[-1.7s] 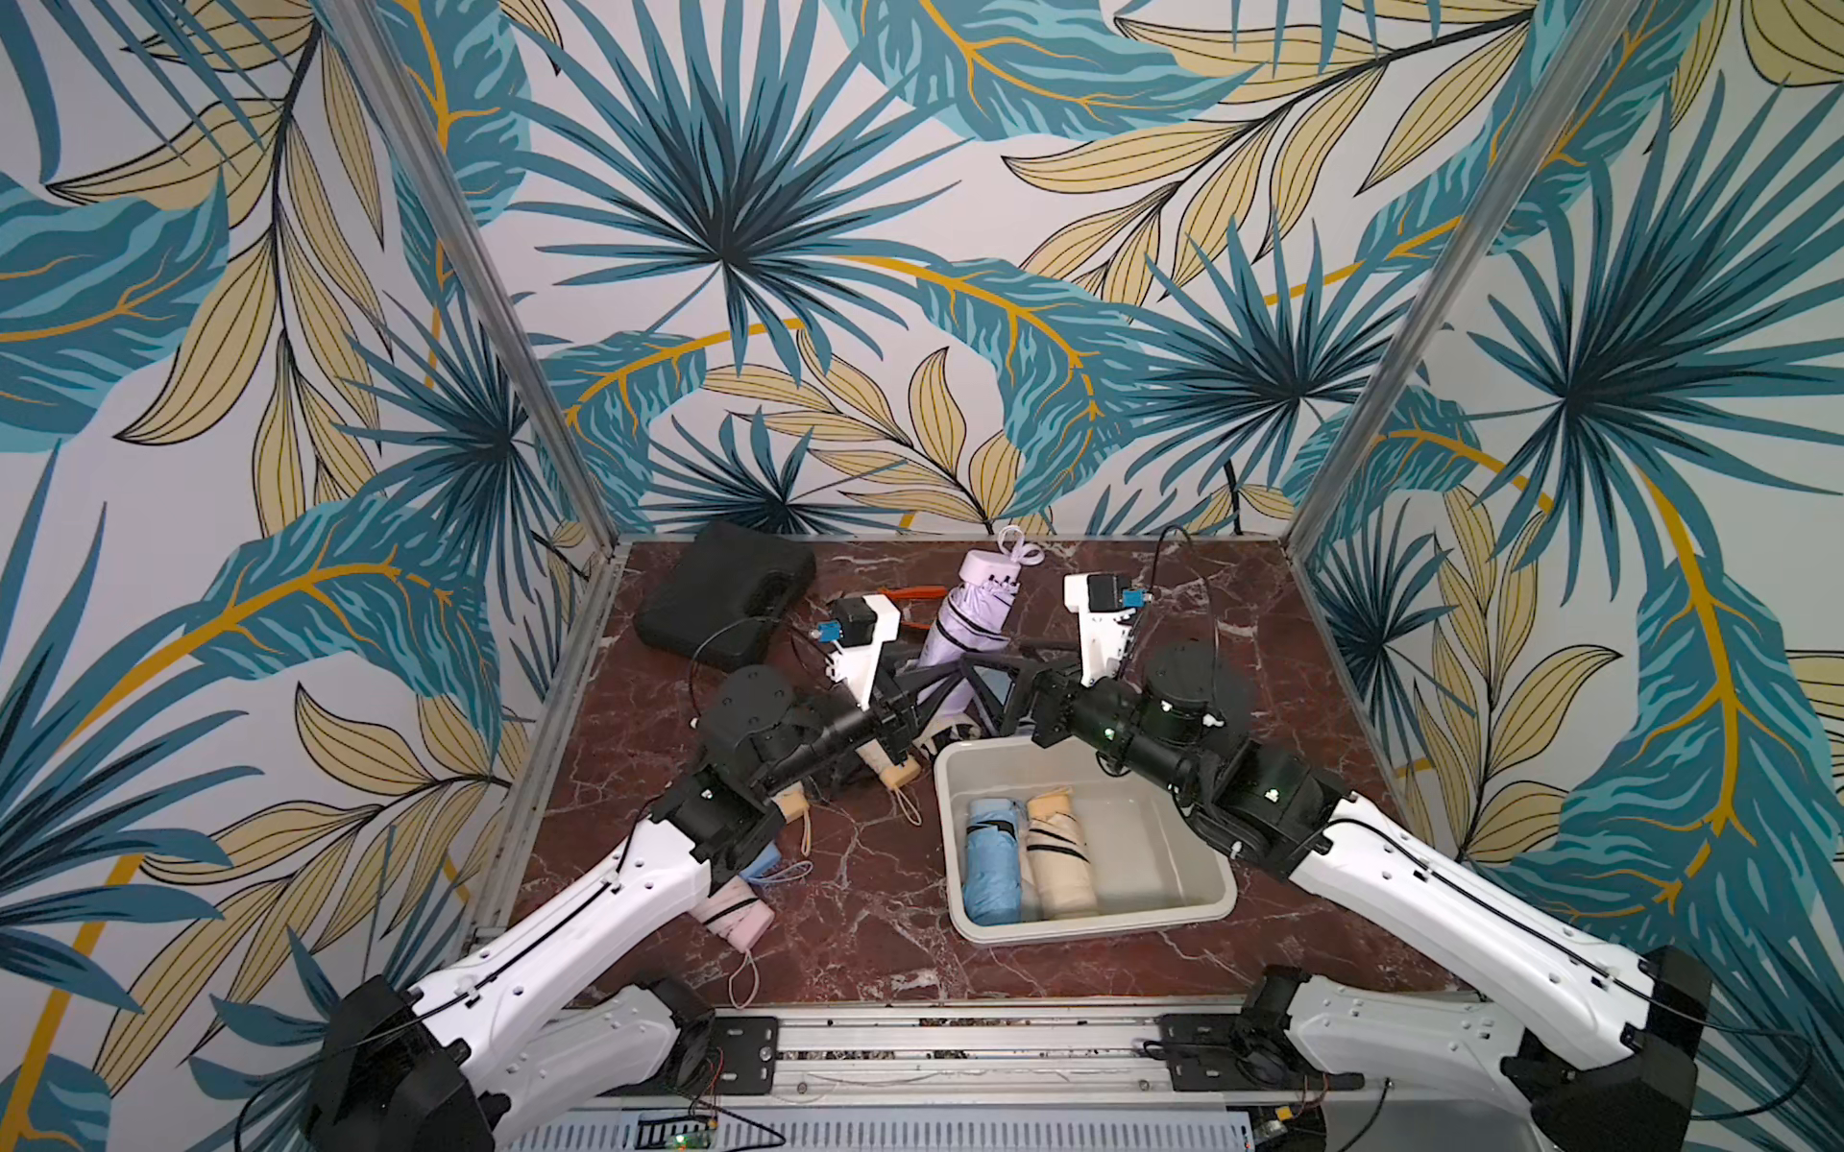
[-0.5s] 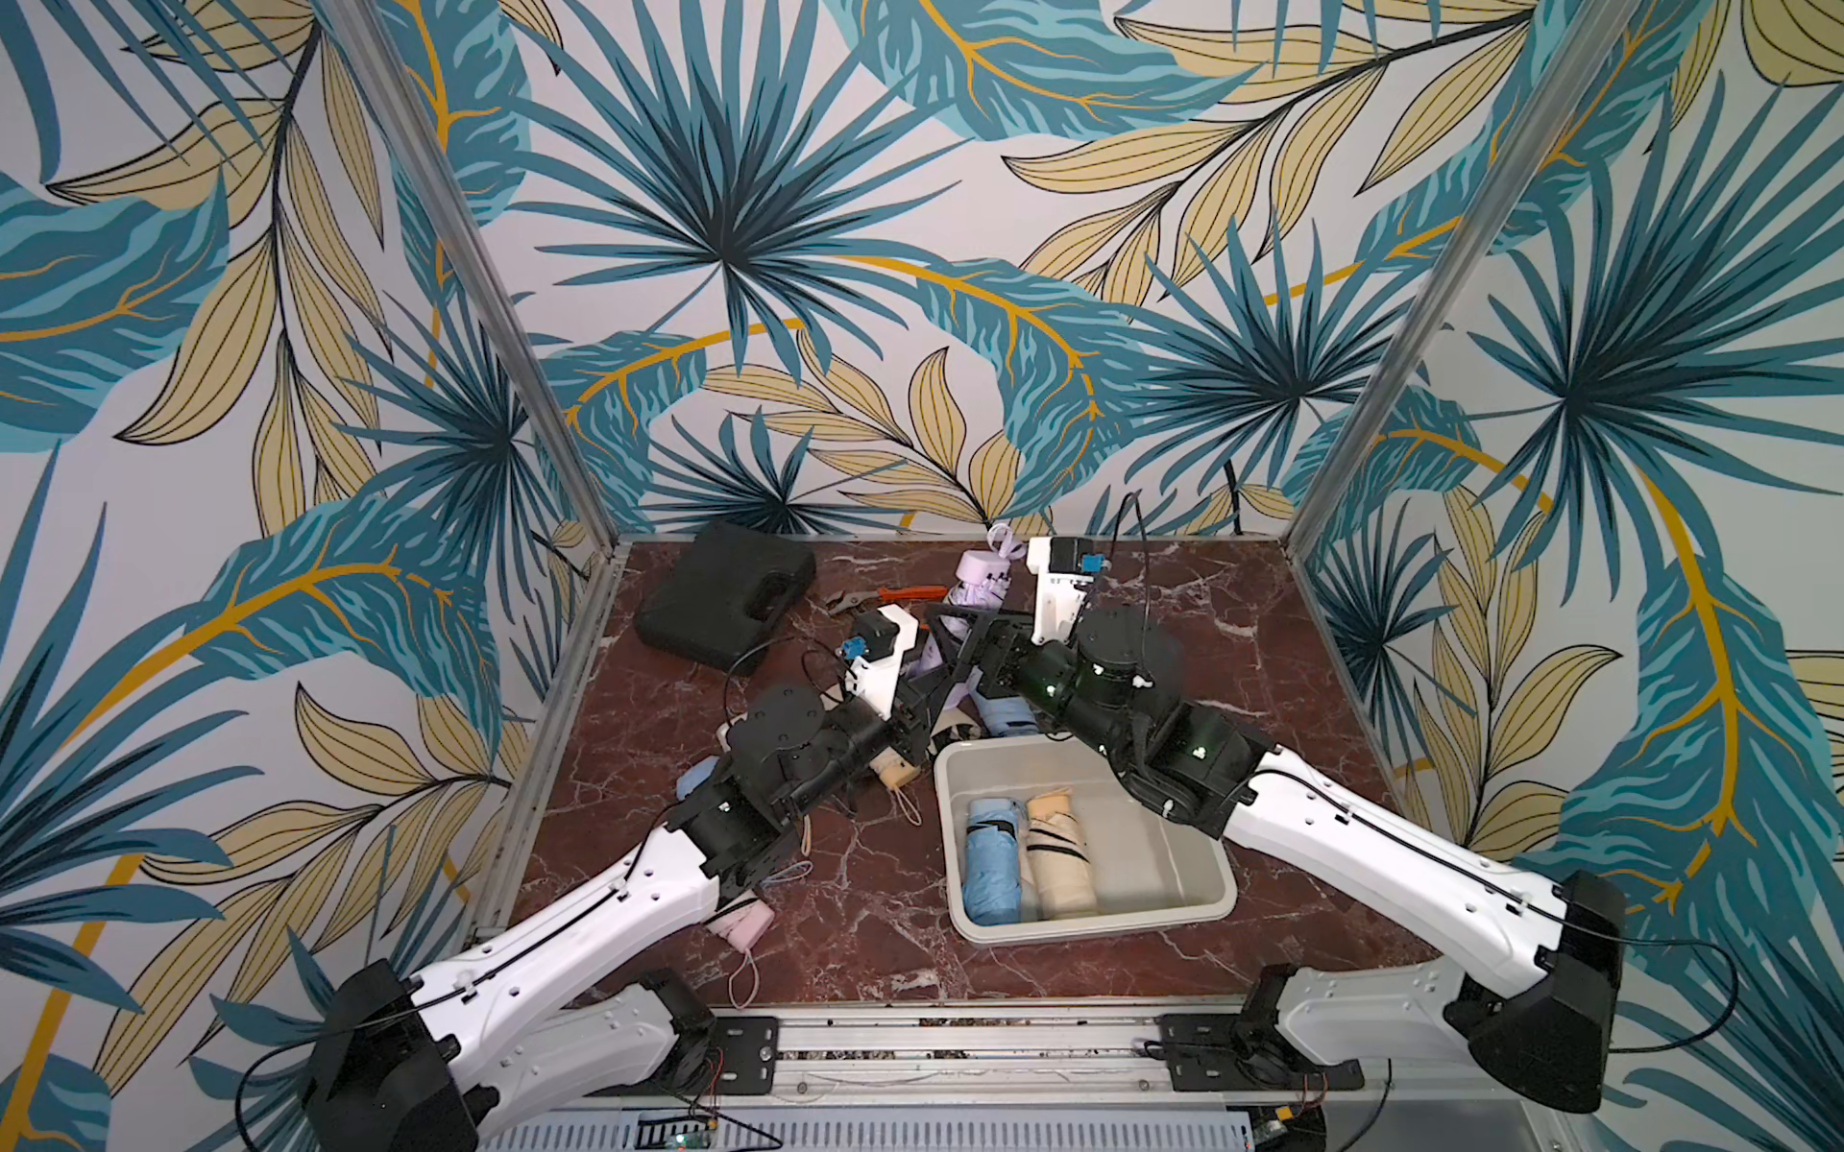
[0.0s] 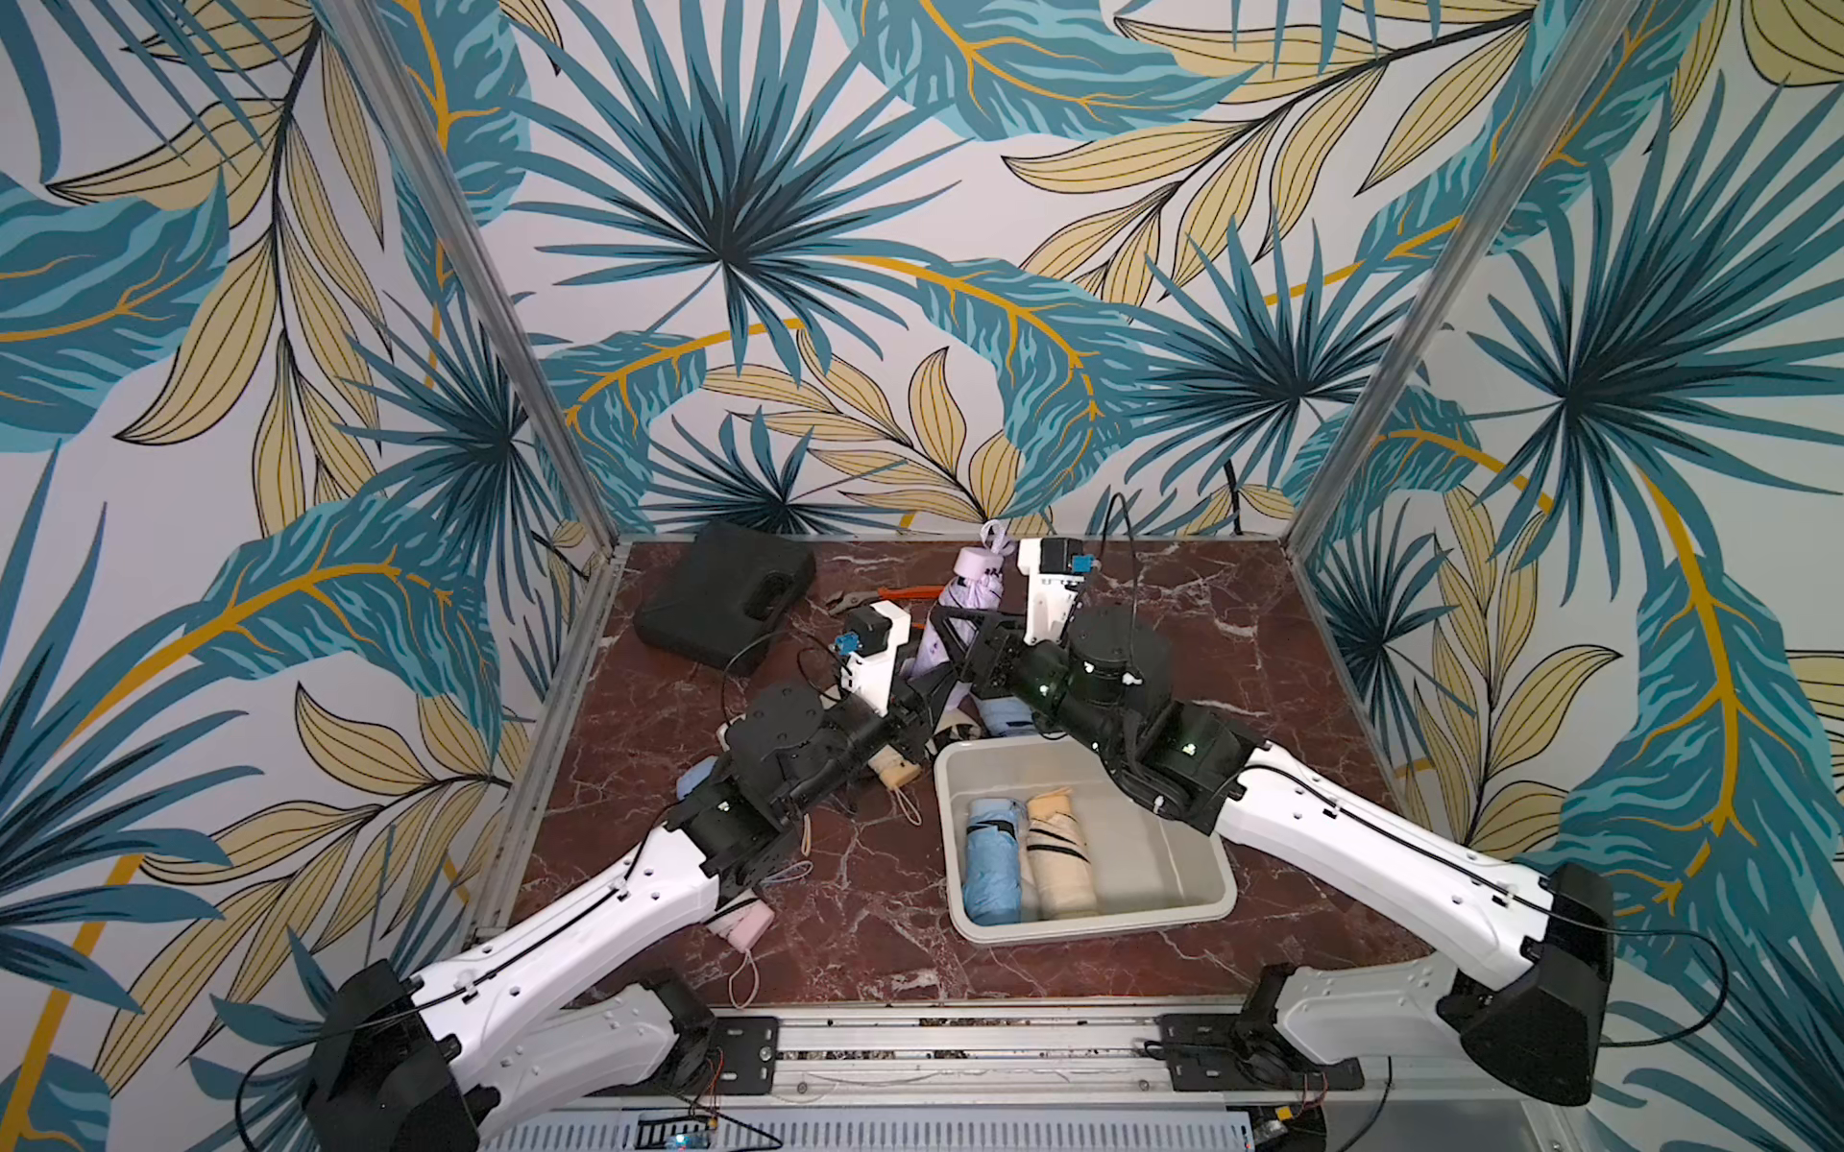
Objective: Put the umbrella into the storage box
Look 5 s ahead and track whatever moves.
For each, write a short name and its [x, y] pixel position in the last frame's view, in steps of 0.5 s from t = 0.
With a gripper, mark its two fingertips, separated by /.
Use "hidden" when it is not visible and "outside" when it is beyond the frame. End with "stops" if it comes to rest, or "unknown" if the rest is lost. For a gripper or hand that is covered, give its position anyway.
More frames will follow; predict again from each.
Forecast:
lavender folded umbrella: [962, 622] [1030, 660] [1072, 734] [1109, 817] [1112, 852] stops
pink folded umbrella: [720, 904] [720, 904] [720, 904] [720, 904] [720, 904] [720, 904] [720, 904] [720, 901] [720, 897] [715, 892] [712, 845]
robot's left gripper: [940, 643]/[965, 661] [909, 651]/[964, 699] [886, 724]/[935, 727] [850, 765]/[901, 749] [800, 784]/[856, 749] [752, 803]/[812, 753] [673, 842]/[738, 784] [668, 900]/[714, 839] [671, 901]/[707, 853] [666, 883]/[688, 847] [645, 870]/[665, 833]
robot's right gripper: [935, 613]/[962, 613] [987, 637]/[1020, 635] [1082, 745]/[1120, 738] [1097, 810]/[1132, 801] [1081, 829]/[1145, 819] [1088, 723]/[1174, 718] [1039, 716]/[1118, 704] stops

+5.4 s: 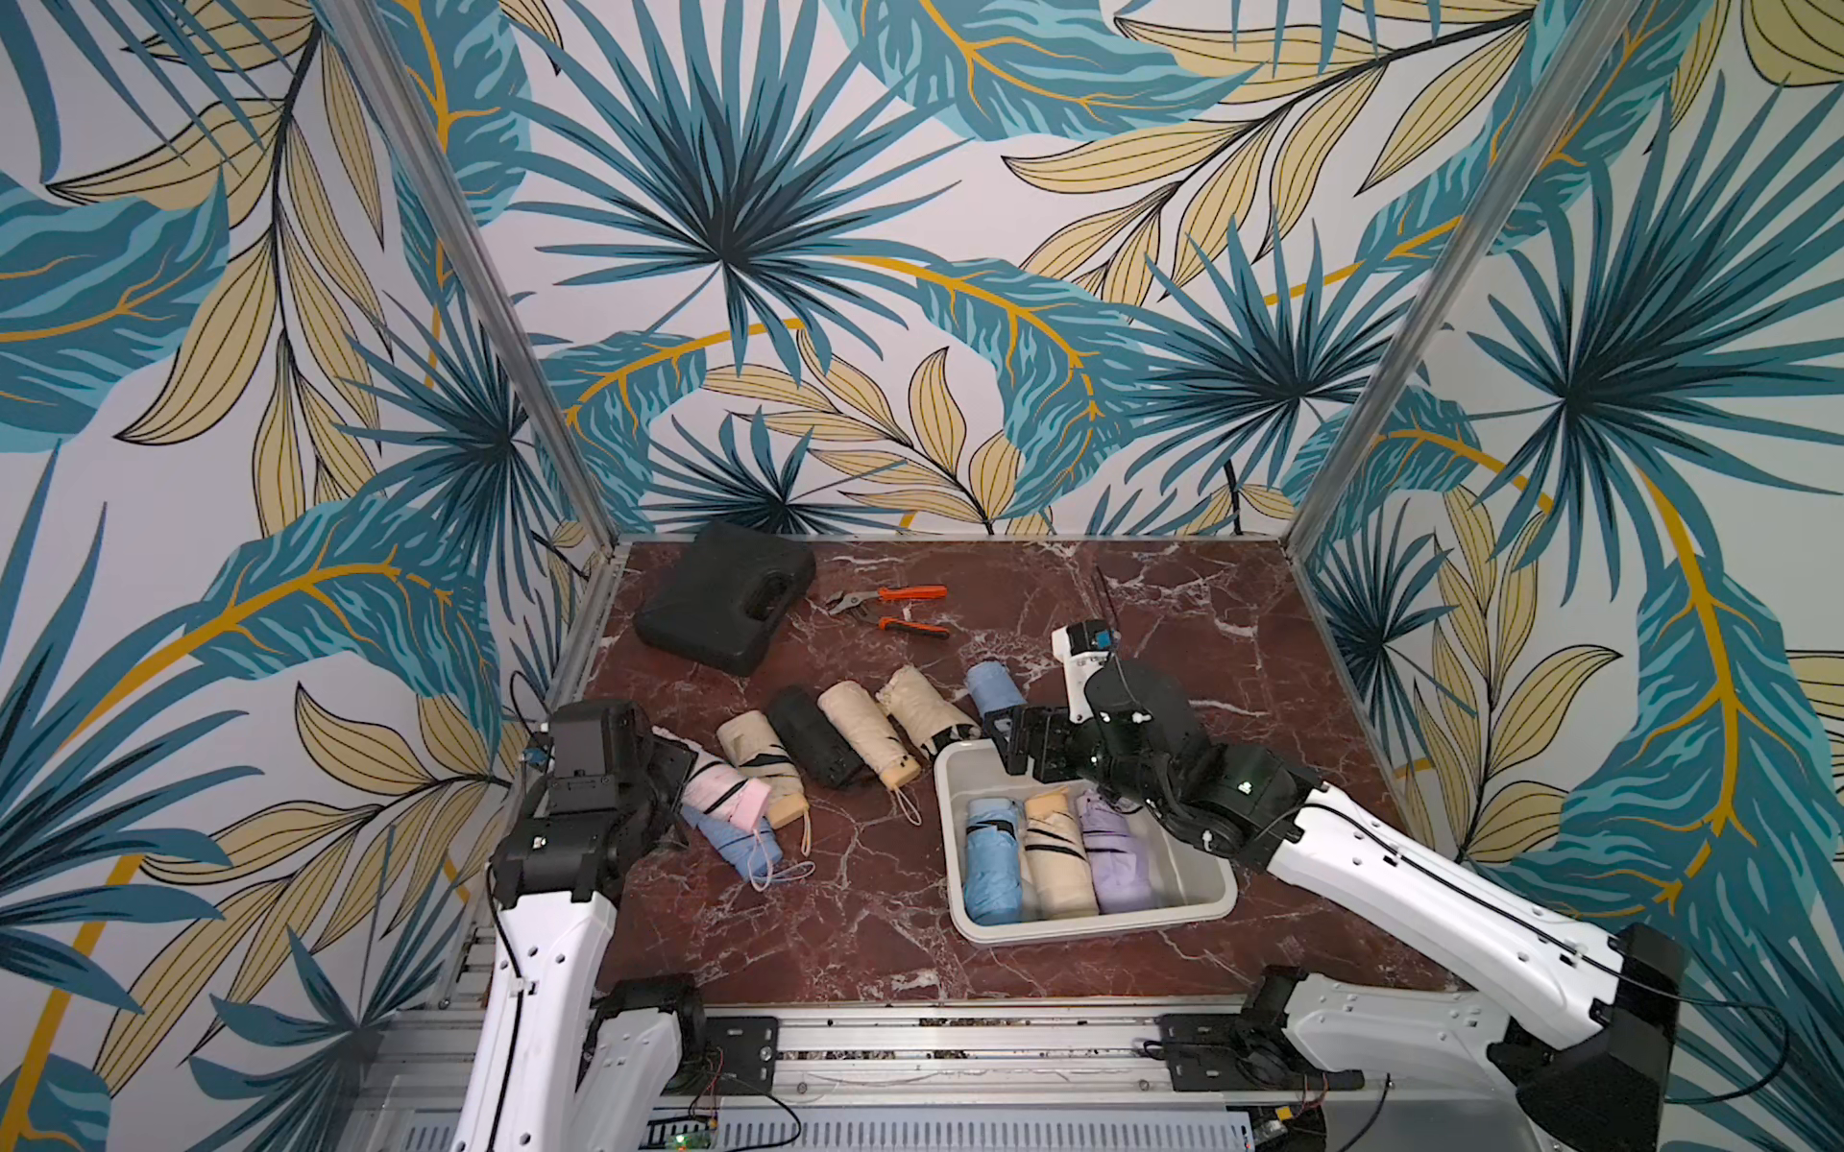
pink folded umbrella: [712, 786] [795, 729] [821, 714] [828, 712] [846, 700] [912, 672] [946, 751] [953, 799] [946, 796] [952, 755] [961, 705]
robot's left gripper: [667, 783]/[681, 747] [764, 732]/[770, 696] [790, 720]/[791, 684] [802, 716]/[802, 681] [793, 728]/[788, 655] [791, 621]/[852, 624] [890, 696]/[912, 784] [934, 764]/[930, 838] [934, 791]/[930, 836] [939, 782]/[938, 806] [955, 698]/[965, 715]
robot's right gripper: [987, 719]/[1049, 715] [883, 719]/[927, 711] [828, 733]/[870, 721] [827, 714]/[848, 710] [848, 712]/[866, 710] [922, 671]/[942, 663] [991, 769]/[1002, 745] [977, 814]/[979, 787] [971, 799]/[974, 772] [963, 758]/[993, 692] [1011, 682]/[1085, 659]

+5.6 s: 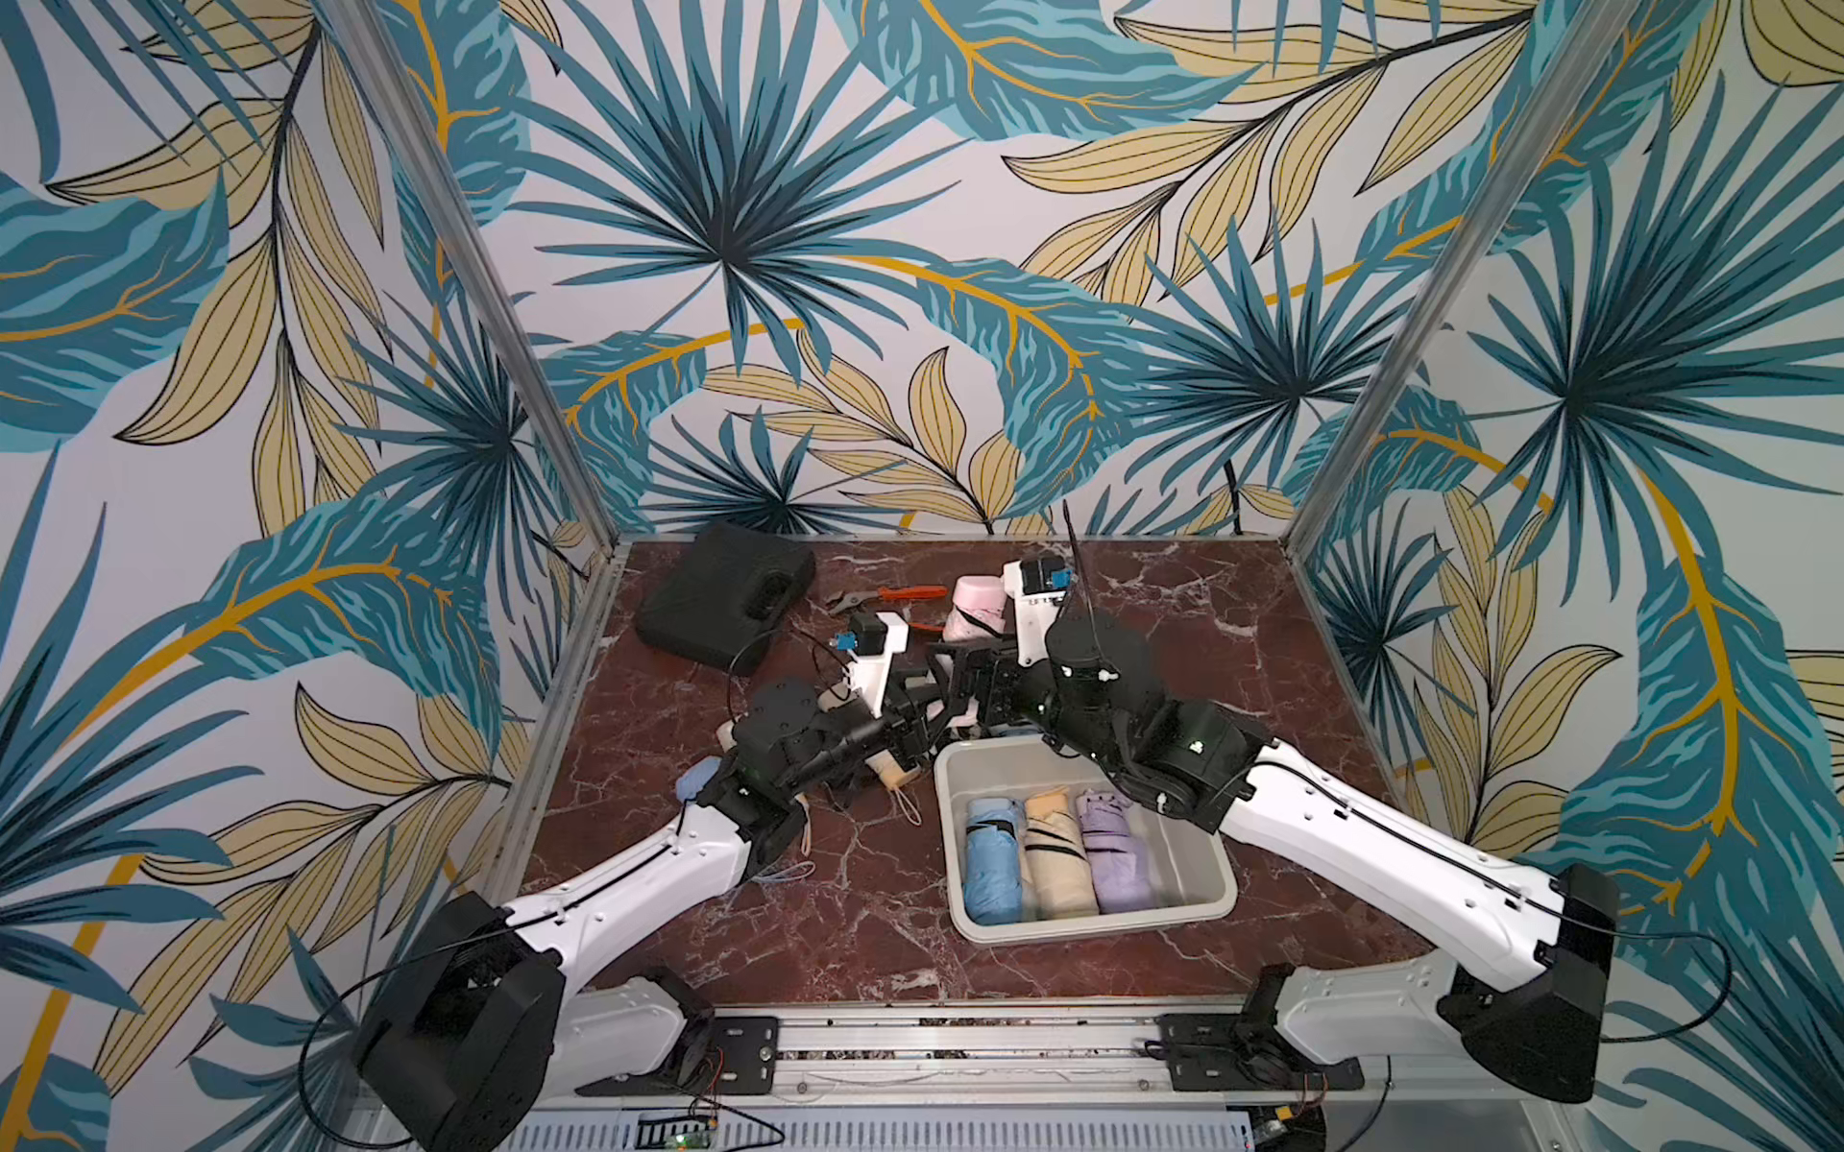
pink folded umbrella: [971, 645] [1007, 661] [1043, 678] [1097, 744] [1135, 823] [1145, 847] stops
robot's left gripper: [959, 671]/[973, 686] [945, 658]/[970, 678] [910, 672]/[960, 727] [804, 718]/[871, 721] [738, 774]/[807, 747] [695, 825]/[759, 773] [672, 858]/[736, 801] [671, 817]/[738, 771] [677, 815]/[735, 773] [689, 812]/[735, 777] [689, 802]/[717, 780]
robot's right gripper: [928, 649]/[998, 640] [925, 623]/[960, 618] [980, 636]/[1017, 633] [1076, 733]/[1115, 727] [1116, 800]/[1154, 796] [1105, 806]/[1182, 803] [1088, 771]/[1164, 774] [1064, 746]/[1136, 751] [1055, 743]/[1124, 748] [1048, 737]/[1115, 746] [1035, 736]/[1098, 746]

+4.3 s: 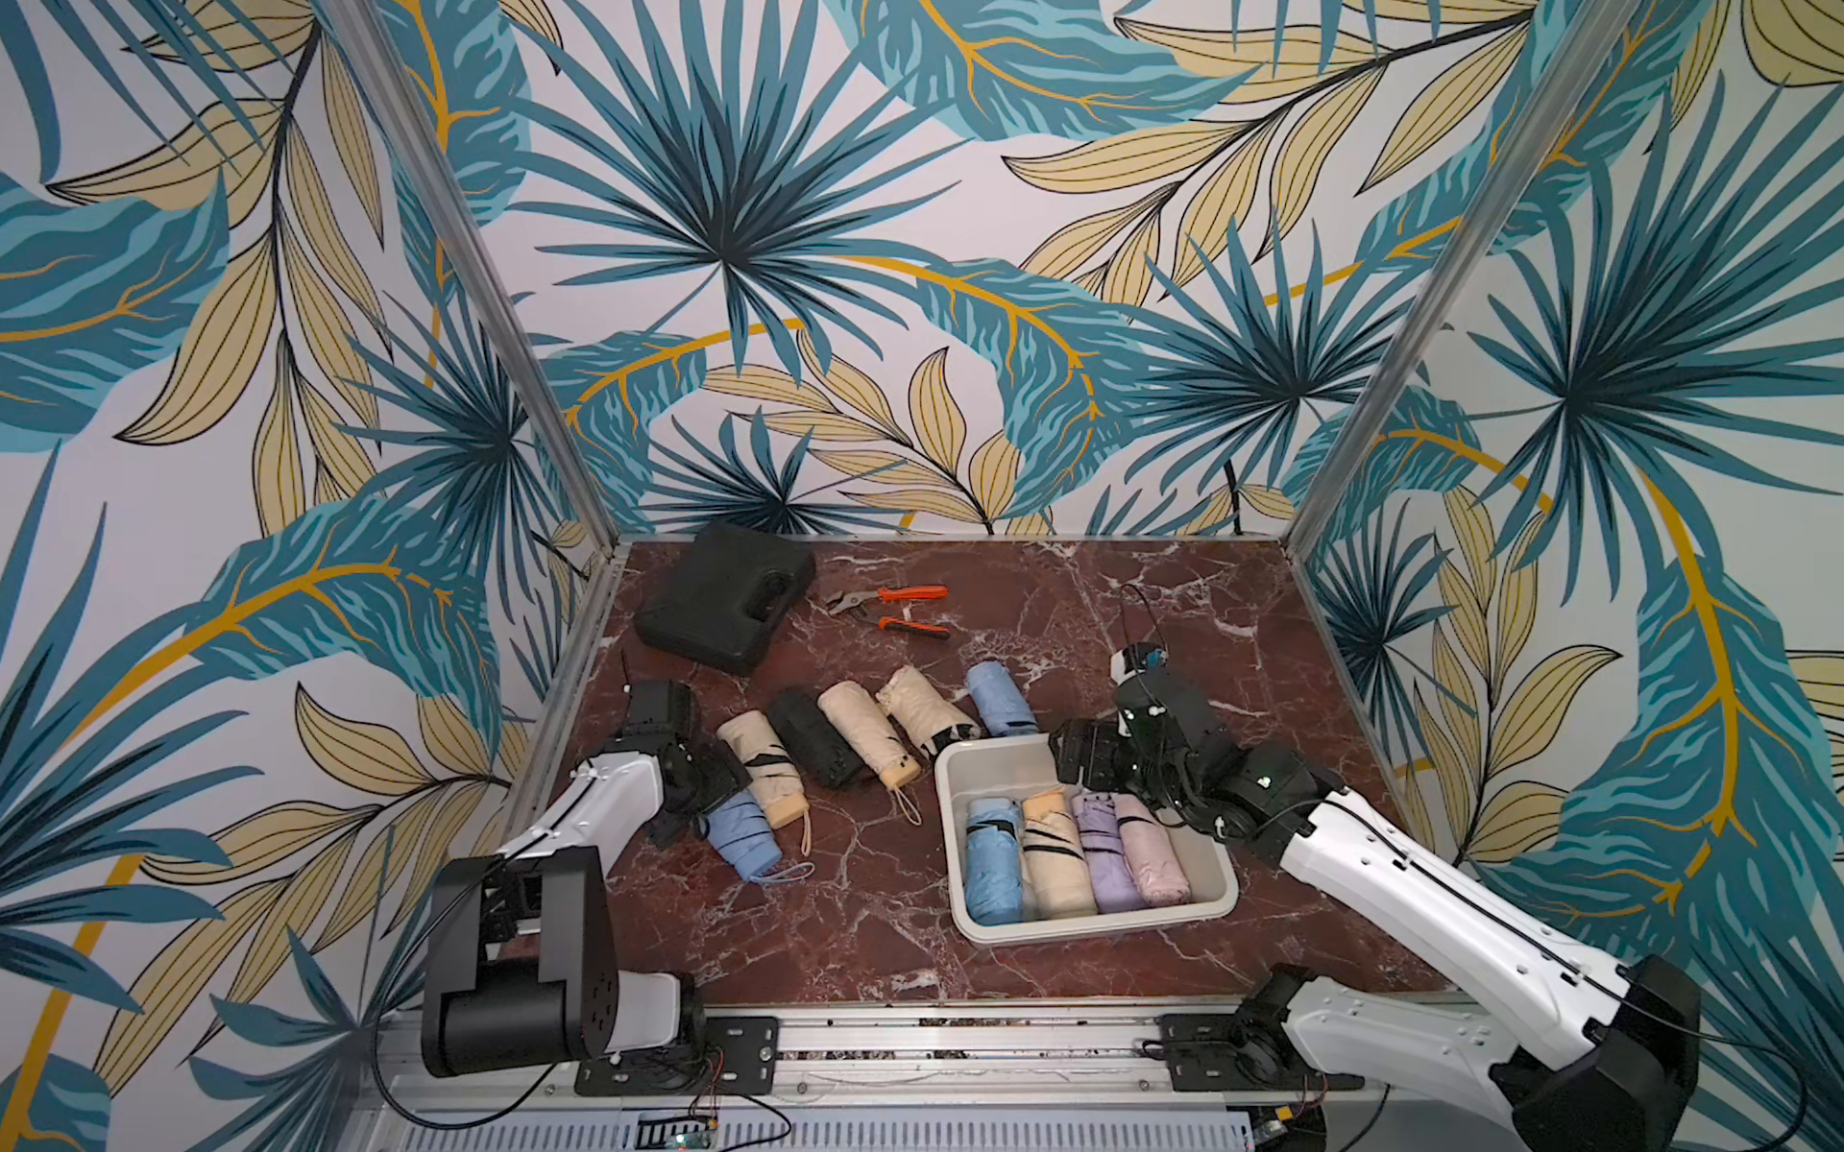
periwinkle blue folded umbrella: [732, 824] [729, 818] [722, 801] [803, 749] [891, 763] [920, 765] [929, 762] [945, 742] [969, 703] [971, 688] [966, 683]
robot's left gripper: [682, 823]/[737, 781] [692, 802]/[726, 776] [677, 782]/[708, 762] [797, 684]/[827, 688] [912, 724]/[928, 763] [947, 721]/[954, 764] [963, 724]/[969, 767] [963, 685]/[984, 772] [849, 593]/[928, 634] [885, 678]/[918, 628] [952, 686]/[959, 636]
robot's right gripper: [1052, 738]/[1121, 745] [1041, 734]/[1106, 744] [1033, 735]/[1094, 743] [988, 727]/[1033, 726] [975, 717]/[1017, 708] [950, 746]/[987, 739] [938, 746]/[962, 745] [945, 731]/[961, 733] [986, 697]/[1003, 688] [985, 708]/[996, 680] [973, 704]/[981, 675]

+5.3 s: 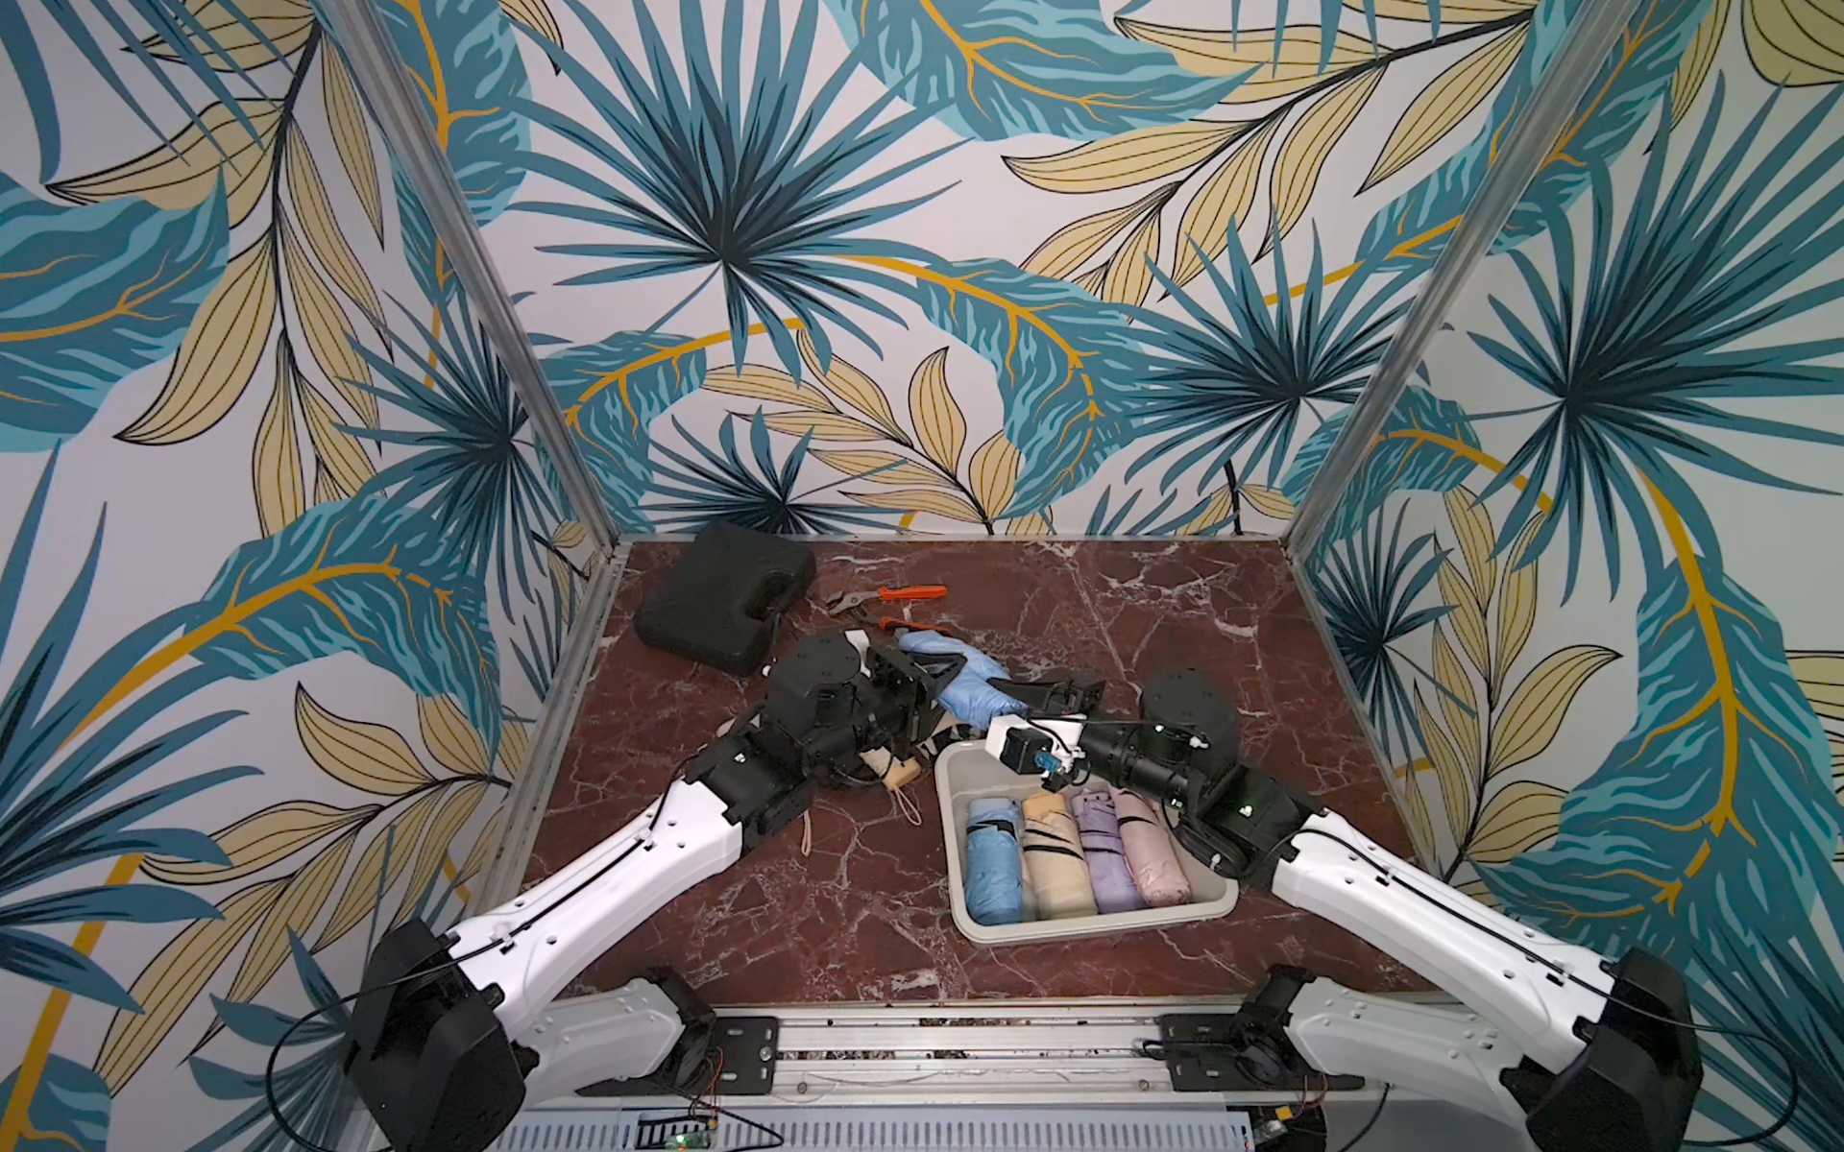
periwinkle blue folded umbrella: [962, 680] [959, 711] [1047, 751] [1106, 784] [1122, 809] [1118, 827] [1115, 815] [1106, 833] [1086, 838] [1094, 841] [1102, 843]
robot's left gripper: [957, 677]/[960, 658] [955, 711]/[964, 699] [1054, 740]/[1069, 734] [1103, 786]/[1118, 780] [1103, 805]/[1119, 800] [1114, 815]/[1129, 809] [1110, 807]/[1125, 801] [1080, 816]/[1141, 793] [963, 766]/[1022, 744] [799, 733]/[853, 707] [751, 750]/[801, 712]
robot's right gripper: [982, 711]/[989, 683] [1027, 757]/[1069, 674] [1097, 737]/[1157, 681] [1122, 753]/[1182, 698] [1124, 764]/[1183, 710] [1117, 768]/[1175, 715] [1119, 771]/[1176, 719] [1114, 768]/[1171, 717] [1111, 747]/[1170, 726] [1055, 821]/[1101, 820] [1021, 854]/[1070, 858]

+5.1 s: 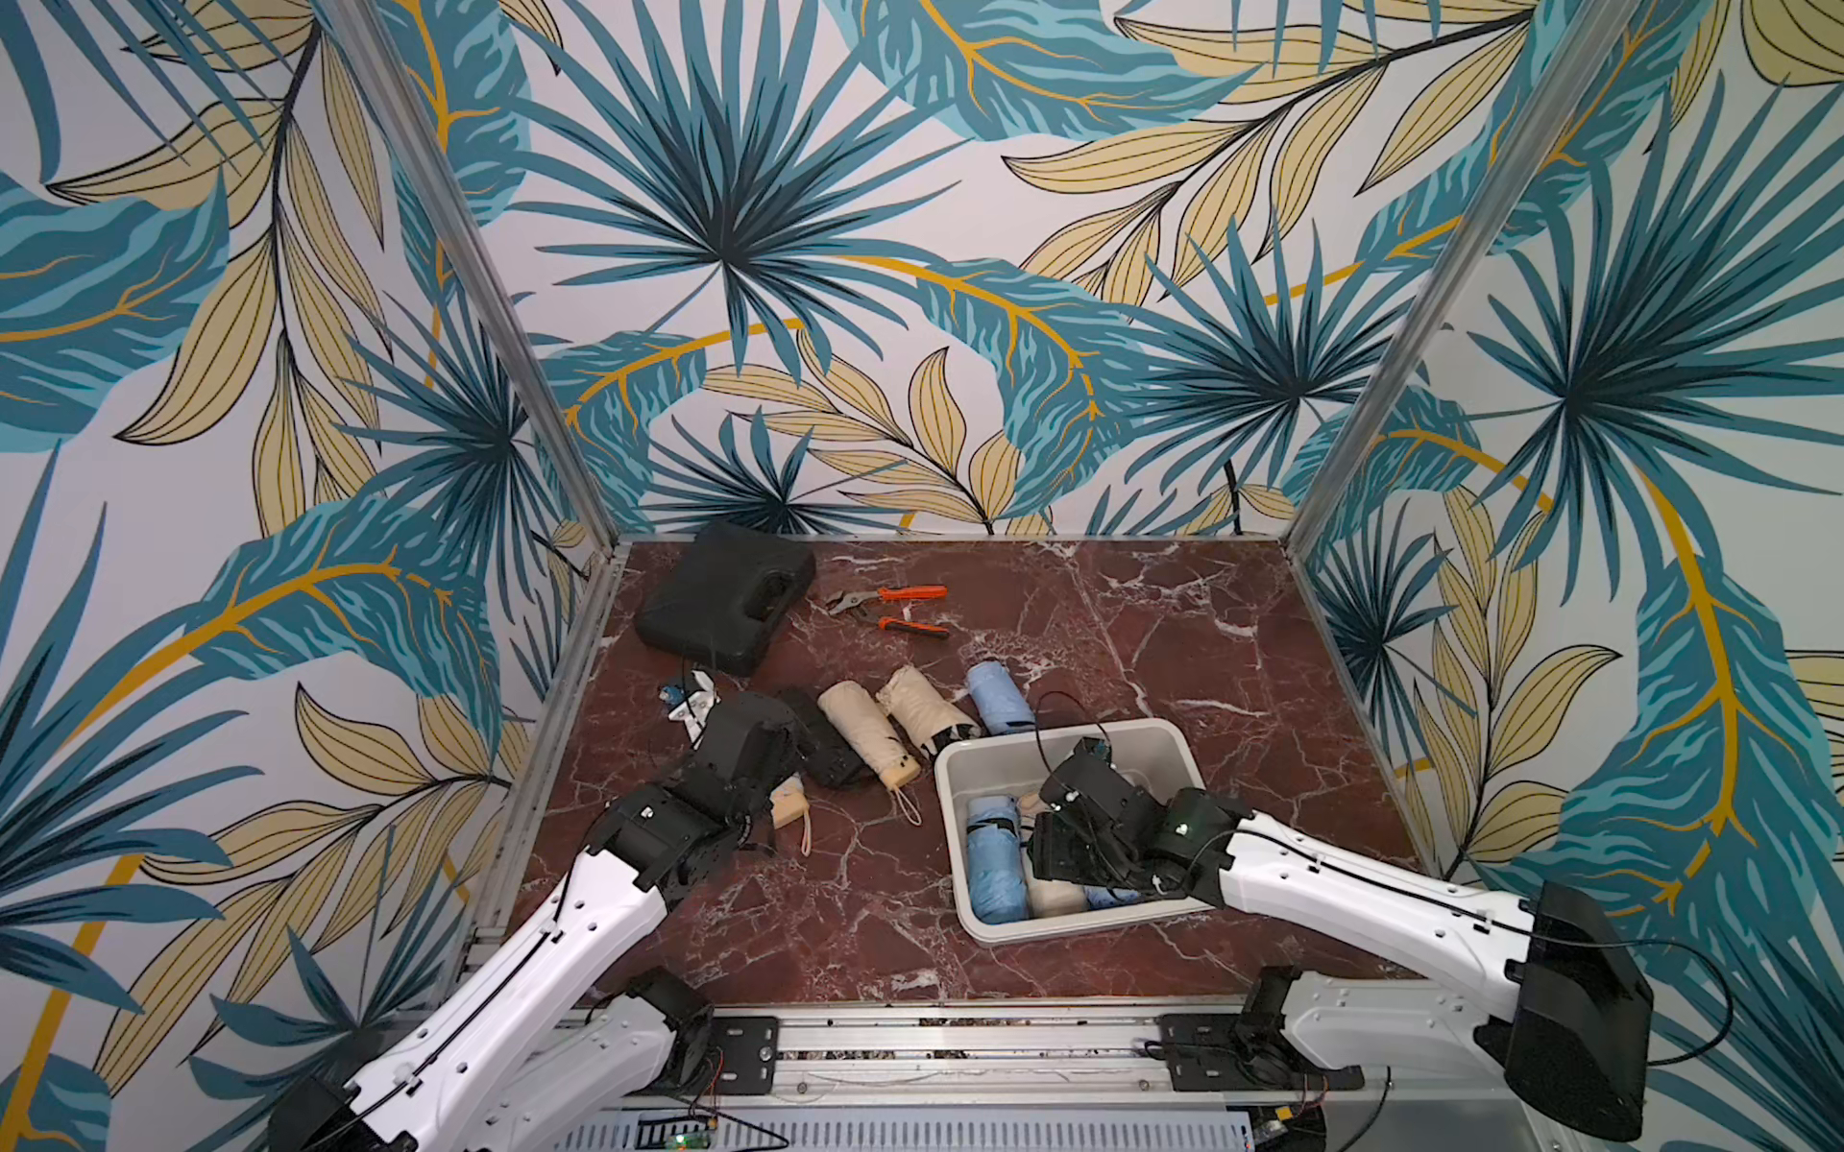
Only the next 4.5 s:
beige folded umbrella: [764, 769] [764, 769] [764, 769] [764, 769] [764, 769] [764, 786] [780, 752] [833, 733] [917, 754] [952, 780]
robot's left gripper: [743, 754]/[793, 713] [698, 764]/[760, 715] [718, 775]/[781, 736] [739, 780]/[788, 748] [744, 771]/[778, 749] [744, 783]/[773, 766] [743, 758]/[774, 745] [825, 712]/[853, 738] [924, 732]/[928, 778] [961, 745]/[952, 784]
robot's right gripper: [1031, 848]/[1081, 854] [1016, 811]/[1072, 808] [990, 766]/[1049, 755] [982, 769]/[1040, 758] [970, 768]/[1028, 758] [966, 759]/[1023, 749] [961, 745]/[1018, 737] [970, 717]/[1032, 694] [1007, 744]/[1071, 706] [960, 793]/[1018, 755]

